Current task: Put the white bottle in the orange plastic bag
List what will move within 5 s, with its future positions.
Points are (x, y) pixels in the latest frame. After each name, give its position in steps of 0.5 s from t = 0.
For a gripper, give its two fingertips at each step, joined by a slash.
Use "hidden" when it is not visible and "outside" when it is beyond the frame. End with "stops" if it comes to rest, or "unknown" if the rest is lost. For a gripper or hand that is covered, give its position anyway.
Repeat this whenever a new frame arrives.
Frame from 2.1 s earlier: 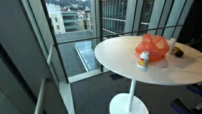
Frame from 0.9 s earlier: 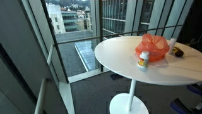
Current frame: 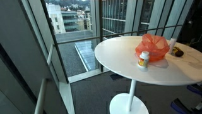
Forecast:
tall white bottle with teal logo: (172, 46) (172, 46) (172, 46) (172, 46) (172, 46) (172, 46) (172, 46) (175, 40) (178, 35) (179, 31) (177, 31)
gripper: outside/(191, 28) outside/(188, 28) (197, 32)/(183, 32) (188, 36)/(174, 36) (182, 38)/(169, 38) (177, 42)/(169, 42) (174, 42)/(170, 42) (177, 37)/(173, 37) (182, 28)/(177, 28) (183, 27)/(178, 27) (181, 28)/(176, 28)

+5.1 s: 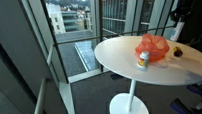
tall white bottle with teal logo: (177, 31) (168, 29) (160, 31) (155, 36) (151, 42) (149, 46) (149, 48) (149, 50) hidden hidden hidden
gripper: (180, 28)/(175, 28) (172, 25)/(167, 25) (162, 27)/(158, 26) (158, 33)/(154, 33) (153, 39)/(149, 38) (151, 42)/(147, 42) (150, 44)/(146, 44) (152, 44)/(145, 43) (154, 41)/(144, 41) (158, 34)/(148, 34) (171, 25)/(161, 26)

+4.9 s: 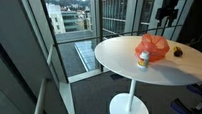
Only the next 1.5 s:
gripper: (169, 27)/(159, 27) (177, 16)/(167, 17) (186, 10)/(175, 10) unknown

